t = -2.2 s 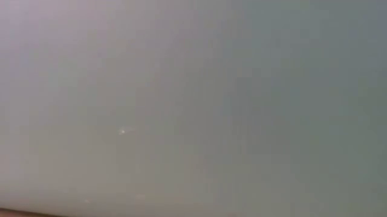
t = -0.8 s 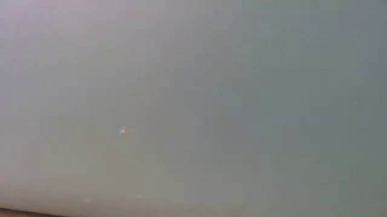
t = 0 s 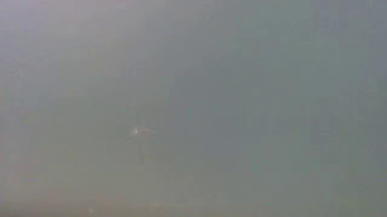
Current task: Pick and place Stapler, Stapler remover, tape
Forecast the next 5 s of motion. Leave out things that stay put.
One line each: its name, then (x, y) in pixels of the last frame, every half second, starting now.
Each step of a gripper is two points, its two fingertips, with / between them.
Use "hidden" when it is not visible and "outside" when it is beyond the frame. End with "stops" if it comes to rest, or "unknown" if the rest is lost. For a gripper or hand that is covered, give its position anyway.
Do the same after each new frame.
mint green plastic basket: (193, 108) (193, 108) (193, 108) (193, 108) (193, 96) (193, 98) (193, 108) stops

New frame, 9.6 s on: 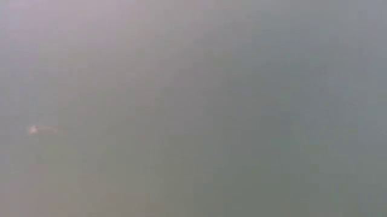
mint green plastic basket: (193, 108) (193, 108) (193, 108) (193, 108) (193, 108) (193, 108) (193, 108) (193, 108) (188, 108) (182, 107) (141, 105)

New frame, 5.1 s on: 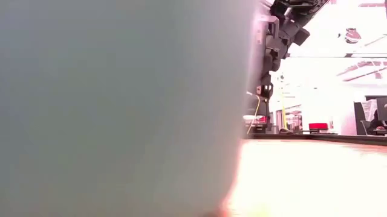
mint green plastic basket: (122, 105) (57, 88) (54, 89) (36, 84) (35, 85) stops
left gripper: outside outside outside outside outside outside outside outside (102, 14)/(97, 24) (101, 16)/(97, 25) (101, 30)/(98, 38)
right gripper: (236, 89)/(239, 91) (234, 89)/(238, 91) (229, 86)/(232, 88) (227, 84)/(230, 87) (225, 84)/(229, 87) (224, 83)/(228, 86) (224, 83)/(227, 86) (210, 76)/(214, 79) (177, 57)/(179, 60) (142, 67)/(146, 75) (141, 75)/(146, 84)

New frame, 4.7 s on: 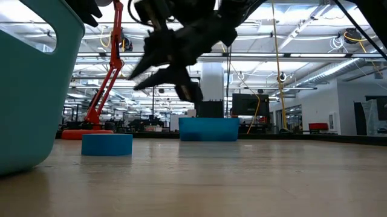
blue tape roll: (107, 144) (107, 144) (107, 144) (107, 144) (107, 140) (104, 137) (125, 113) (172, 55) (184, 38) (196, 38) (206, 31)
left gripper: (101, 17)/(97, 27) (101, 38)/(99, 45) (102, 58)/(100, 63) (106, 90)/(106, 93) (108, 125)/(110, 124) (102, 136)/(103, 133) (124, 112)/(122, 115) (167, 54)/(163, 66) (180, 41)/(180, 51) (194, 42)/(193, 49) (204, 34)/(204, 42)
right gripper: (128, 79)/(134, 89) (150, 72)/(155, 80) (172, 66)/(175, 71) (209, 57)/(212, 60) (244, 50)/(247, 53) (242, 47)/(245, 50) (232, 34)/(234, 37) (216, 20)/(216, 23) (215, 32)/(216, 35) (216, 30)/(216, 36) (213, 18)/(212, 33)

